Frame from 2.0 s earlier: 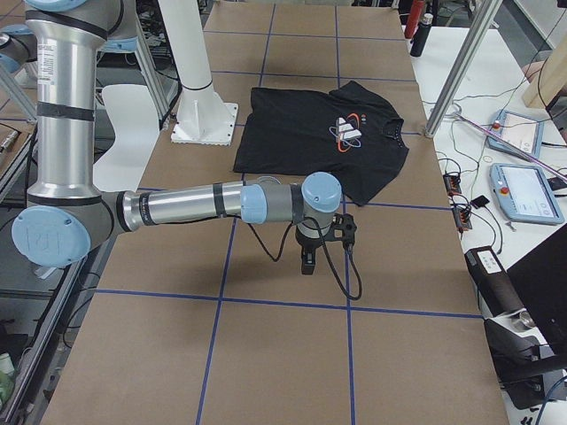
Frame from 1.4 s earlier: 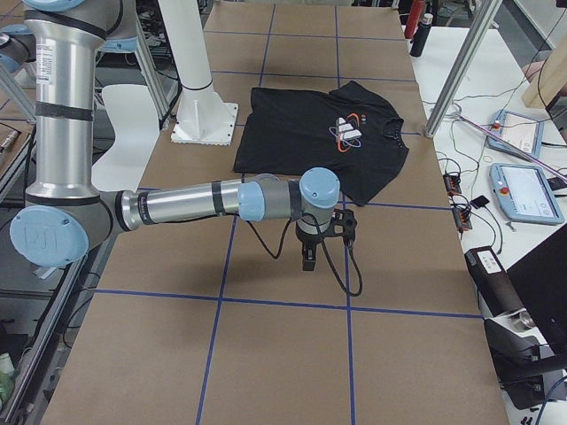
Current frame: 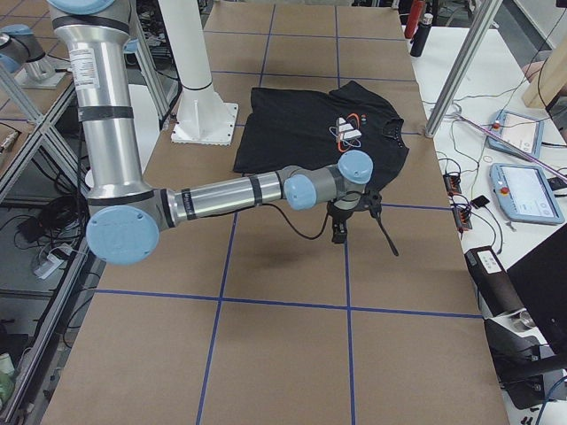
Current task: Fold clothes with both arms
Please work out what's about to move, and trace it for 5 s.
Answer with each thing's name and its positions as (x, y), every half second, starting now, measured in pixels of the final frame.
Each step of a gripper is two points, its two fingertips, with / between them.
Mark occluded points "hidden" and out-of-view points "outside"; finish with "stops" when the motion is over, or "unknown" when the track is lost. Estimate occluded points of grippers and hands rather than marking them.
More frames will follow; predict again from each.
robot's left gripper: outside outside outside outside outside outside outside outside outside outside (339, 5)/(337, 9)
robot's right gripper: (332, 214)/(336, 239) (362, 184)/(365, 206) (373, 185)/(374, 206) (366, 189)/(367, 209) (362, 194)/(363, 211) (361, 202)/(362, 208) (363, 192)/(363, 192) (361, 159)/(361, 159) (366, 140)/(366, 140) (362, 137)/(362, 137) (357, 129)/(355, 140)

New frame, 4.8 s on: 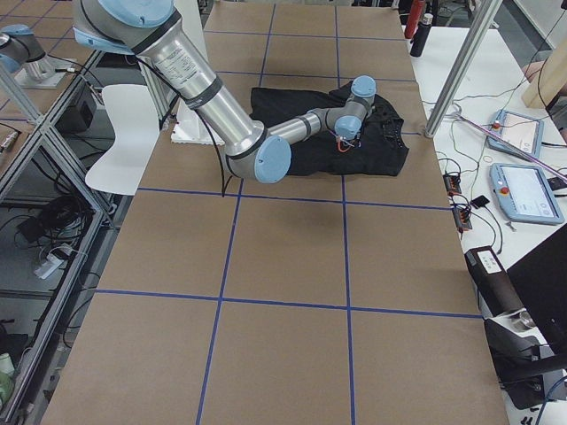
robot's left gripper: outside/(331, 2) (346, 25)/(344, 29) (351, 55)/(351, 59) (351, 70)/(353, 74) (351, 77)/(353, 81) (351, 80)/(353, 83) (352, 82)/(352, 82) (353, 80)/(353, 81) (356, 86)/(356, 86) (357, 96)/(357, 96) (357, 100)/(357, 100)
robot's right gripper: (359, 134)/(358, 140) (345, 122)/(343, 142) (333, 126)/(331, 146) (332, 127)/(330, 147) (332, 128)/(330, 148) (332, 129)/(330, 149) (331, 129)/(329, 149) (331, 129)/(329, 149) (331, 131)/(328, 151) stops

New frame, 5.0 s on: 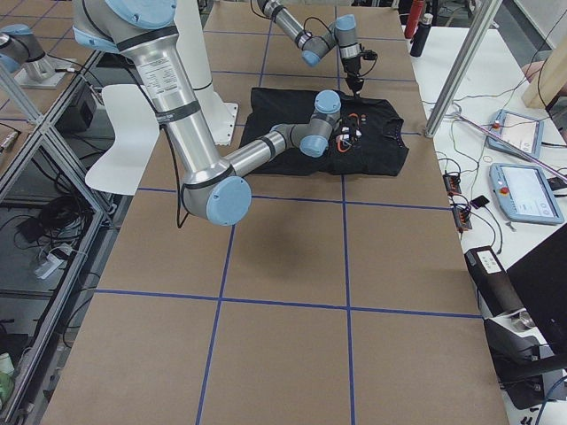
robot's left gripper: (357, 100)/(357, 100) (353, 97)/(359, 98) (346, 88)/(353, 89) (343, 86)/(350, 87) (343, 86)/(350, 87) (343, 86)/(350, 87) (343, 86)/(350, 87) (343, 86)/(350, 87) (343, 86)/(350, 87) (343, 86)/(350, 87) (333, 76)/(340, 76)
robot's right gripper: (331, 134)/(328, 154) (331, 131)/(327, 151) (306, 136)/(298, 155) (270, 152)/(259, 169) (252, 159)/(241, 174) (245, 162)/(237, 173) (242, 164)/(235, 173) (240, 164)/(233, 173) (237, 168)/(232, 174) (234, 170)/(234, 170) (232, 167)/(232, 167)

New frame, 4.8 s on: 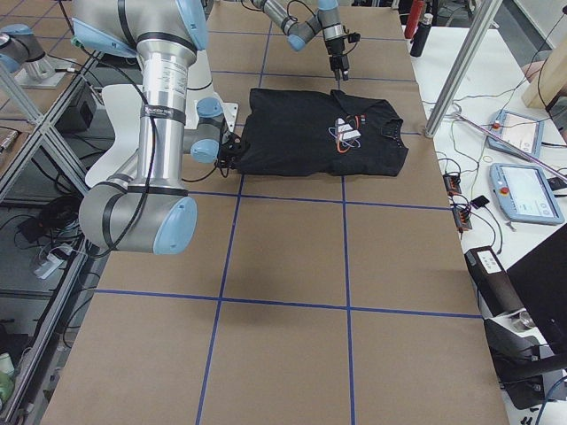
robot's left gripper: (339, 81)/(345, 81) (318, 75)/(325, 76) (281, 74)/(288, 78) (258, 82)/(265, 87) (254, 86)/(259, 91) (251, 88)/(255, 92) (250, 90)/(252, 92) (251, 88)/(251, 88) (247, 79)/(247, 80) (239, 73)/(239, 73) (252, 62)/(252, 62)
robot's right gripper: (232, 168)/(232, 168) (231, 166)/(231, 166) (231, 165)/(231, 166) (231, 165)/(231, 166) (231, 165)/(230, 165) (230, 165)/(230, 165) (230, 165)/(230, 165) (230, 165)/(230, 165) (227, 161)/(227, 161) (216, 155)/(216, 156) (233, 151)/(233, 151)

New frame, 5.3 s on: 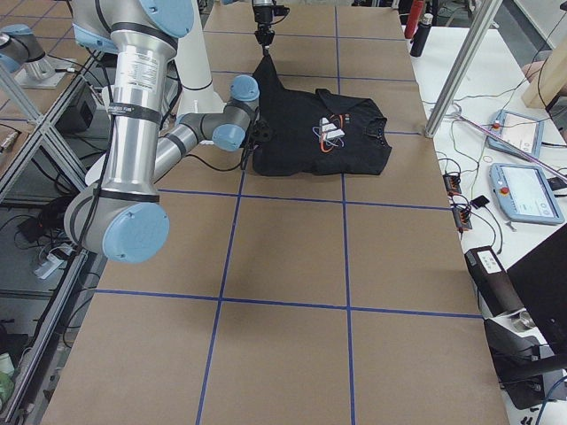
black printed T-shirt: (316, 128) (327, 130) (334, 130) (338, 130) (341, 130) stops
robot's left gripper: (269, 56)/(269, 56) (303, 55)/(303, 55) (325, 55)/(325, 55) (352, 62)/(352, 62) (364, 73)/(364, 73) (366, 78)/(366, 78) stops
robot's right gripper: (253, 146)/(253, 146) (291, 139)/(290, 139) (323, 139)/(323, 139) (349, 145)/(349, 145) (362, 156)/(361, 156) (368, 161)/(368, 161) (371, 160)/(371, 160) (373, 159)/(373, 159) (375, 158)/(374, 159) (370, 143)/(362, 151) (333, 148)/(323, 158)

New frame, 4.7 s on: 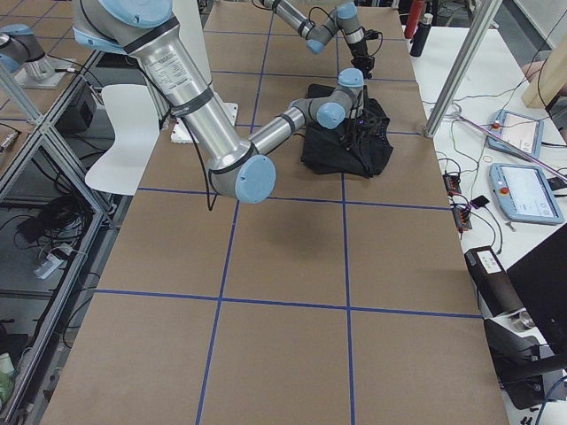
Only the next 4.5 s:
robot's right gripper: (356, 144)/(347, 153) (322, 150)/(311, 160) (308, 151)/(297, 160) (304, 153)/(293, 162) (303, 154)/(293, 162) (302, 156)/(295, 162) (298, 161)/(298, 161) (296, 160)/(296, 160) (285, 157)/(285, 157) (286, 156)/(286, 156)

